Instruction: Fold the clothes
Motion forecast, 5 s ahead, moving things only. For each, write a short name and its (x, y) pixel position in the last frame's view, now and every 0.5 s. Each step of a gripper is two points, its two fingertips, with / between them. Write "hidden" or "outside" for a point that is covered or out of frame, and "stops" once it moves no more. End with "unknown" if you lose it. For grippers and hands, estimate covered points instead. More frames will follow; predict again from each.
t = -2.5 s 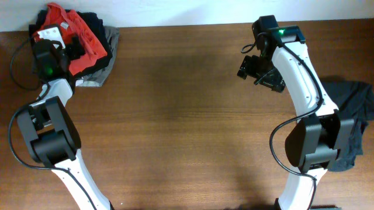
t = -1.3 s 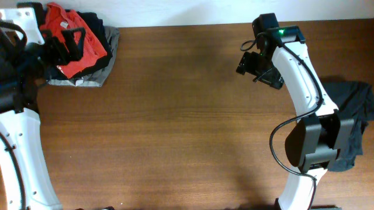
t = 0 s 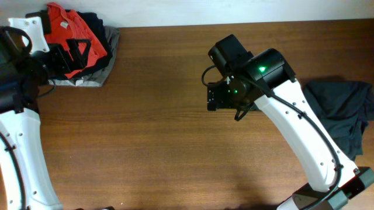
robot's left gripper: (58, 48)/(87, 44) (58, 48)/(87, 44) (58, 48)/(87, 44) (58, 48)/(87, 44) (58, 48)/(87, 44) (58, 48)/(87, 44) (58, 48)/(87, 44) (58, 48)/(87, 44) (58, 48)/(87, 44) (58, 48)/(87, 44) (50, 51)/(81, 44)
robot's right gripper: (214, 103)/(248, 104) (217, 95)/(250, 98) (210, 73)/(243, 71) (234, 64)/(270, 62) (257, 98)/(287, 98) (260, 127)/(289, 124) (266, 123)/(295, 121) (266, 124)/(295, 123) (264, 127)/(292, 126) stops

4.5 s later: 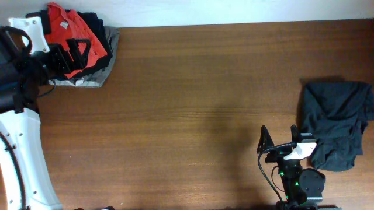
robot's left gripper: (58, 48)/(87, 44) (50, 51)/(81, 44) (51, 77)/(86, 69) (72, 117)/(107, 112) (79, 134)/(112, 128) (79, 136)/(111, 129) (81, 139)/(112, 132) stops

